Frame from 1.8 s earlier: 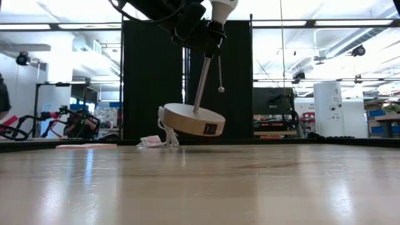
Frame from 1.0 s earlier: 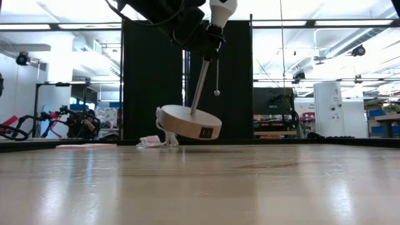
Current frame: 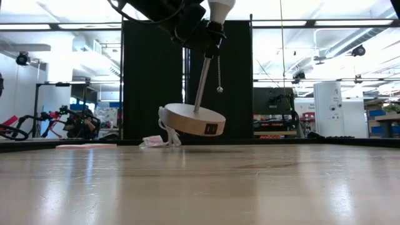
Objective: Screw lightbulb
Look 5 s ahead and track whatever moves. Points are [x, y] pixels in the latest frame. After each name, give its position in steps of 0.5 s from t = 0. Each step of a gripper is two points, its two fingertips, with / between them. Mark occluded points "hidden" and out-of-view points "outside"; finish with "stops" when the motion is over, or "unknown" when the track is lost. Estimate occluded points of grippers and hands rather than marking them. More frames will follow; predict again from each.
robot's right gripper: outside/[216, 8] [226, 0]/[207, 0] [229, 3]/outside [227, 2]/[212, 1] outside/[215, 5] outside/[220, 9] outside/[215, 2] outside outside outside/[214, 1] outside/[219, 5]

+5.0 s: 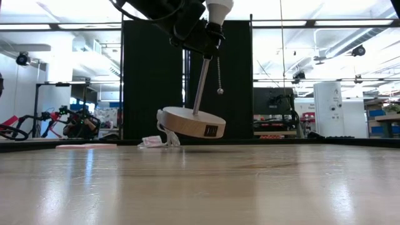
robot's right gripper: outside/[219, 5] outside/[223, 5] outside outside outside outside outside/[213, 1] outside/[213, 2] outside/[220, 6] outside outside

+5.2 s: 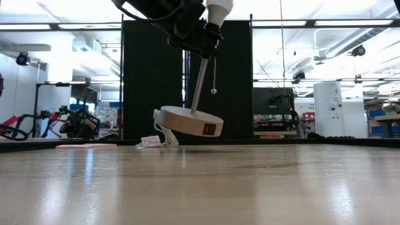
robot's right gripper: outside [224, 4]/[212, 6] [220, 6]/[213, 10] [211, 2]/[222, 16] [206, 1]/[228, 16] outside/[221, 8] [230, 5]/[213, 4] [224, 6]/[207, 4] [224, 10]/[208, 8] [221, 7]/[210, 8] [211, 2]/[218, 13]

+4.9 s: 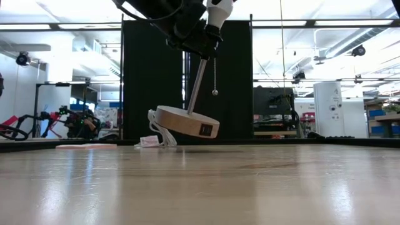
lamp with round wooden base: [194, 94] [196, 91] [198, 88] [199, 86] [198, 86] [198, 86] [201, 84] [201, 83] [201, 85] [201, 86] [199, 89]
robot's left gripper: [212, 56]/[216, 55] [212, 54]/[216, 54] [213, 50]/[217, 49] [213, 50]/[218, 49] [213, 50]/[218, 49] [214, 49]/[218, 48] [214, 50]/[219, 48] [214, 49]/[219, 48] [218, 48]/[221, 47] stops
robot's right gripper: [214, 3]/[217, 12] outside/[224, 14] outside/[215, 3] outside [220, 1]/[210, 1] outside/[214, 5] outside/[215, 4] outside outside outside outside/[221, 5]

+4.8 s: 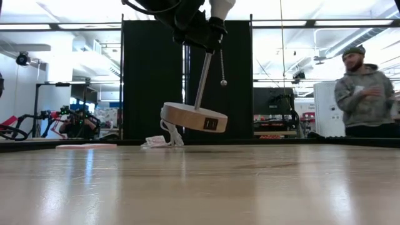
lamp with round wooden base: [201, 88] [196, 90] [191, 93] [192, 91] [220, 75] [222, 86] [223, 98] [224, 107] stops
white light bulb: [222, 1] [222, 5] [223, 9] [219, 7] [221, 1] [223, 6] [226, 11] [227, 15] [226, 14] stops
robot's left gripper: [218, 50]/[221, 48] [214, 54]/[218, 53] [212, 57]/[215, 56] [212, 55]/[215, 53] [227, 38]/[232, 34] [233, 67]/[238, 64] [233, 69]/[238, 66] [232, 69]/[237, 66] [232, 65]/[236, 62] stops
robot's right gripper: outside/[219, 2] outside/[224, 8] [214, 1]/[225, 12] outside outside outside [219, 5]/[228, 20] [219, 13]/[226, 24] [225, 13]/[221, 21] [228, 11]/[217, 19] outside/[227, 20]

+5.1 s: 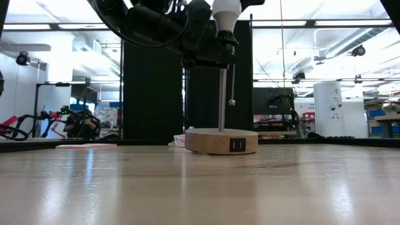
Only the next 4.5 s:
lamp with round wooden base: [222, 106] [222, 106] [222, 106] [221, 106] [217, 106] [211, 106] [226, 107] [241, 107] stops
white light bulb: [226, 12] [226, 12] [227, 12] [227, 12] [225, 13] [221, 15] [231, 18] [241, 20] [242, 22] [240, 25]
robot's left gripper: [232, 65]/[236, 61] [232, 65]/[236, 62] [232, 66]/[236, 62] [232, 66]/[236, 63] [232, 66]/[236, 62] [220, 63]/[224, 59] [236, 61]/[241, 58] [251, 67]/[257, 62] [247, 68]/[254, 63] [242, 68]/[250, 61]
robot's right gripper: outside/[231, 20] [212, 5]/[237, 23] [218, 8]/[231, 20] [226, 6]/[224, 18] [232, 11]/[219, 19] outside outside outside stops

